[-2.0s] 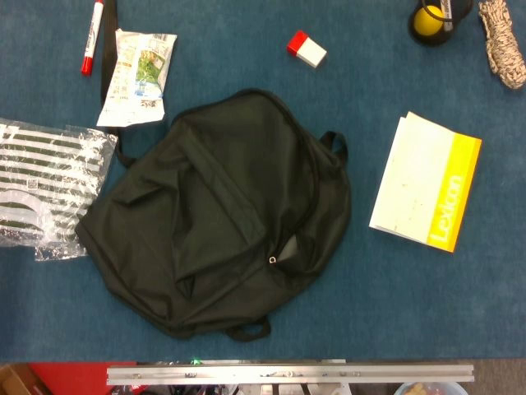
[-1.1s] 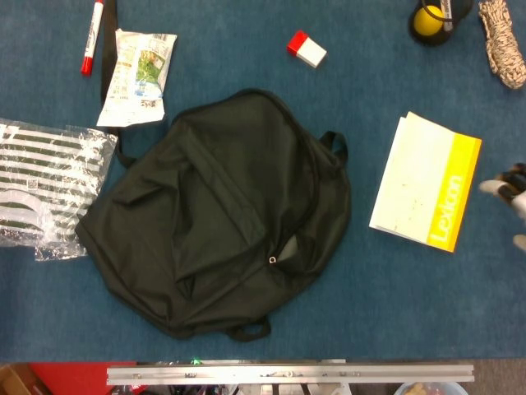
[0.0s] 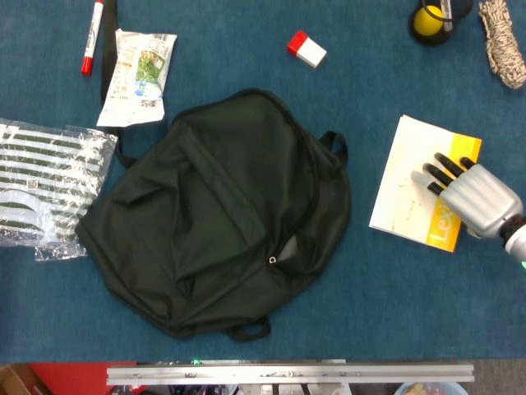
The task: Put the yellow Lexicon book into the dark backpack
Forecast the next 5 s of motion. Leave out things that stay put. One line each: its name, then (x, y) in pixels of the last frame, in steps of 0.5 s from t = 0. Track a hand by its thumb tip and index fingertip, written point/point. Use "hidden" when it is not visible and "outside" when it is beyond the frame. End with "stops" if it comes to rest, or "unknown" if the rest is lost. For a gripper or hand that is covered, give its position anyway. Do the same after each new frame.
yellow and white Lexicon book: (425, 183) (421, 180) (413, 170) (402, 154) (404, 132) (431, 125) (473, 106) (483, 104) stops
left robot hand: outside outside outside outside outside (18, 213)/(34, 160) (127, 221)/(165, 187) (188, 223)/(233, 195) (228, 217)/(277, 189) (270, 222)/(307, 205) (289, 226)/(323, 215)
right robot hand: (468, 229)/(413, 175) (457, 220)/(406, 173) (440, 204)/(398, 167) (418, 176)/(385, 149) (414, 149)/(401, 134) (447, 118)/(453, 91) (492, 103)/(503, 83) (504, 101)/(516, 82) stops

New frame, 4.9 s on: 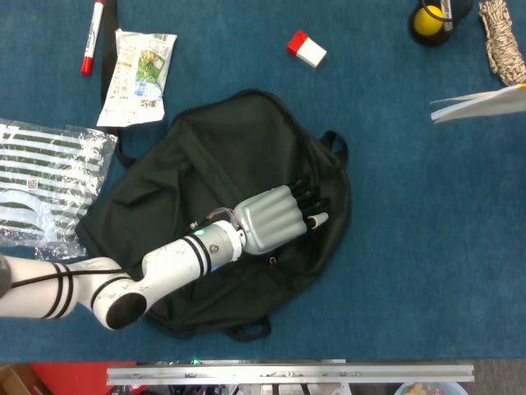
yellow and white Lexicon book: (487, 102) (486, 102) (481, 104) (450, 111) (408, 115) (357, 123) (313, 135) (289, 152) (268, 169) (251, 195) (251, 184)
left robot hand: (289, 228)/(326, 216) (288, 218)/(310, 208) (279, 207)/(294, 198) (260, 205)/(276, 194) (245, 213)/(262, 199) (238, 218)/(255, 203) (230, 221)/(248, 206) (227, 222)/(244, 207) (222, 223)/(239, 207) stops
right robot hand: (507, 100)/(519, 81) (507, 100)/(519, 81) (504, 104)/(514, 84) (482, 109)/(485, 85) (443, 109)/(441, 86) (393, 115)/(394, 95) (349, 127)/(353, 107) (321, 143)/(325, 126) (299, 157)/(303, 142) (281, 179)/(284, 163) (279, 181)/(282, 149)

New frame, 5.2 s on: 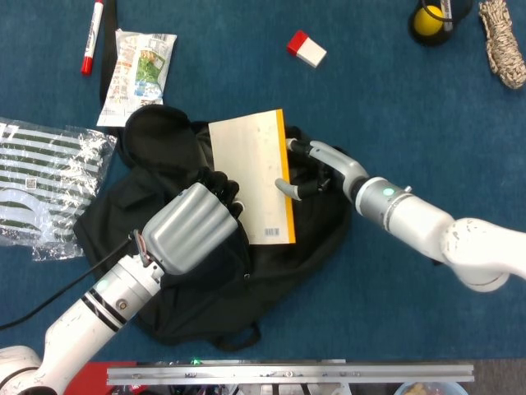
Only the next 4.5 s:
yellow and white Lexicon book: (251, 179) (257, 179) (246, 205) (246, 206) (250, 202) stops
left robot hand: (221, 223)/(239, 207) (224, 225)/(242, 208) (225, 227)/(243, 211) (224, 227)/(241, 211) (224, 227)/(241, 211) (230, 229)/(248, 212) (247, 235)/(275, 212) (244, 225)/(287, 177) (155, 185)/(184, 122) (43, 175)/(58, 105)
right robot hand: (278, 182)/(281, 144) (287, 178)/(286, 137) (272, 194)/(264, 161) (270, 217)/(264, 161) (286, 222)/(275, 152) (309, 200)/(304, 123) (368, 147)/(377, 57) (415, 134)/(428, 42) (468, 132)/(474, 44) outside

